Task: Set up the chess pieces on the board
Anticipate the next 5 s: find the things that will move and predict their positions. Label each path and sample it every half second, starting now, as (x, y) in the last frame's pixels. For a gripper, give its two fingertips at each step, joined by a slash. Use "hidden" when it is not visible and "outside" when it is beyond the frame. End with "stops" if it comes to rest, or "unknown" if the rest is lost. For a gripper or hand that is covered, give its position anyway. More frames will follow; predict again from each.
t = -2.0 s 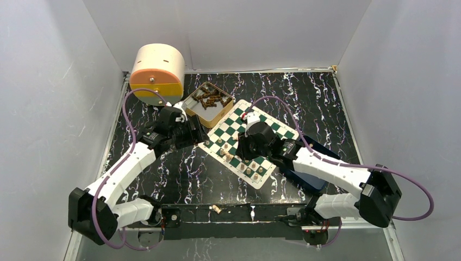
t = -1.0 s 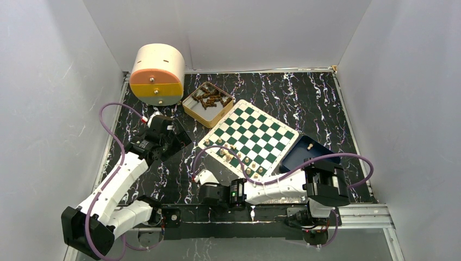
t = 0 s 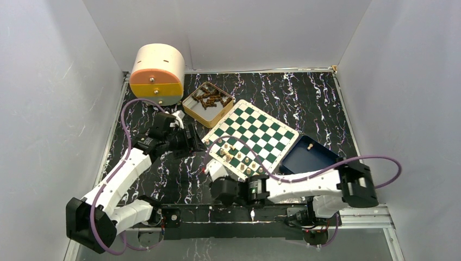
light wooden chess piece: hidden hidden hidden hidden hidden (208, 140) hidden hidden hidden hidden (214, 148)
robot's left gripper: (193, 154)/(206, 148) (212, 157)/(218, 151) (213, 162)/(218, 157) (216, 163)/(218, 161) (215, 160)/(216, 159) (208, 135)/(209, 135) (214, 140)/(216, 140) (212, 144)/(213, 145) (213, 143)/(214, 144) (213, 144)/(216, 146) (211, 137)/(217, 139)
robot's right gripper: (219, 195)/(222, 192) (221, 168)/(224, 166) (219, 166)/(222, 163) (217, 166)/(220, 164) (215, 171)/(226, 162) (231, 164)/(251, 157) (241, 162)/(261, 159) (244, 162)/(265, 160) (245, 163)/(266, 160) (245, 163)/(266, 161) (244, 160)/(264, 157)

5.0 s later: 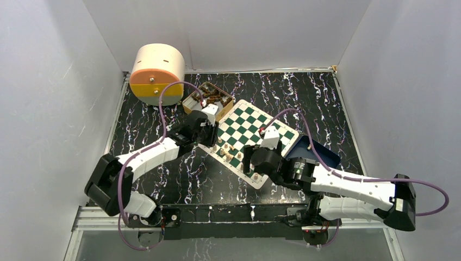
light wooden pawn: (232, 149) (232, 149) (232, 149) (232, 149) (232, 149) (232, 149) (232, 149) (232, 148) (231, 144) (231, 139) (233, 138)
robot's left gripper: (211, 136)/(217, 138) (197, 131)/(209, 136) (188, 136)/(201, 142) (184, 135)/(197, 141) (183, 135)/(197, 140) (183, 135)/(197, 140) (183, 136)/(197, 141) (183, 136)/(197, 141) (193, 136)/(204, 137) (224, 138)/(229, 135) (229, 137)/(234, 134)
robot's right gripper: (244, 159)/(264, 156) (243, 150)/(250, 148) (231, 143)/(236, 140) (230, 143)/(233, 141) (230, 145)/(234, 143) (230, 146)/(234, 143) (230, 147)/(234, 144) (233, 149)/(235, 147) (233, 143)/(236, 141) (232, 141)/(234, 139) (231, 141)/(233, 139)

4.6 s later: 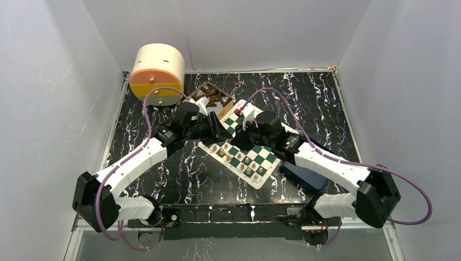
robot's left gripper: (226, 138)/(231, 136) (229, 137)/(234, 135) (230, 137)/(232, 137) (230, 139)/(232, 139) (234, 146)/(236, 147) (233, 146)/(235, 147) (218, 128)/(220, 129) (212, 131)/(215, 131) stops
robot's right gripper: (231, 141)/(233, 139) (231, 141)/(233, 139) (231, 142)/(233, 139) (239, 148)/(255, 139) (254, 143)/(272, 137) (257, 146)/(275, 139) stops

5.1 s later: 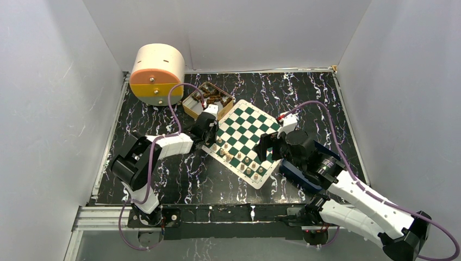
robot's left gripper: (211, 134)/(215, 134) (208, 121)/(216, 122) (199, 135)/(215, 135) (185, 139)/(202, 136) (183, 146)/(199, 143) stops
robot's right gripper: (255, 147)/(274, 141) (248, 154)/(262, 149) (239, 155)/(244, 151) (232, 156)/(236, 150) (231, 159)/(234, 153) (230, 160)/(234, 153) (231, 159)/(234, 153) (231, 160)/(234, 154) (232, 158)/(234, 154) (232, 158)/(234, 155) (231, 153)/(233, 150)

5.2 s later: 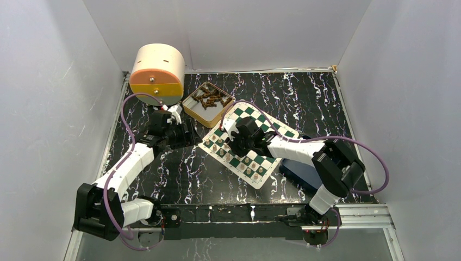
tall light wooden chess piece: (228, 148) (228, 141) (226, 140) (225, 138) (225, 138) (225, 138) (226, 140) (228, 149) hidden hidden hidden
robot's left gripper: (188, 143)/(201, 140) (202, 139)/(212, 133) (214, 133)/(221, 126) (220, 134)/(224, 129) (221, 135)/(224, 131) (221, 136)/(223, 134) (223, 136)/(226, 135) (228, 144)/(231, 145) (230, 148)/(233, 150) (234, 151)/(237, 153) (233, 153)/(236, 155)
robot's right gripper: (232, 151)/(234, 148) (231, 141)/(233, 139) (227, 142)/(229, 140) (227, 143)/(229, 140) (228, 143)/(230, 140) (227, 144)/(230, 139) (231, 141)/(247, 130) (260, 130)/(279, 130) (262, 130)/(280, 132) stops

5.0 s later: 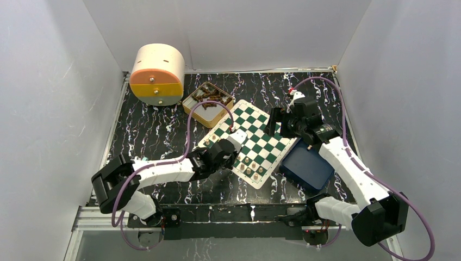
robot's left gripper: (233, 153)/(236, 155) (233, 154)/(236, 157) (234, 154)/(237, 156) (235, 155)/(237, 157) (231, 153)/(238, 158) (223, 141)/(239, 149) (195, 135)/(215, 136) (181, 139)/(201, 142) (177, 137)/(198, 141) stops
robot's right gripper: (265, 130)/(283, 131) (266, 130)/(285, 130) (267, 129)/(286, 128) (267, 129)/(286, 128) (267, 129)/(285, 129) (262, 136)/(269, 137) (248, 149)/(253, 149) (240, 152)/(245, 151) (237, 153)/(242, 152) stops

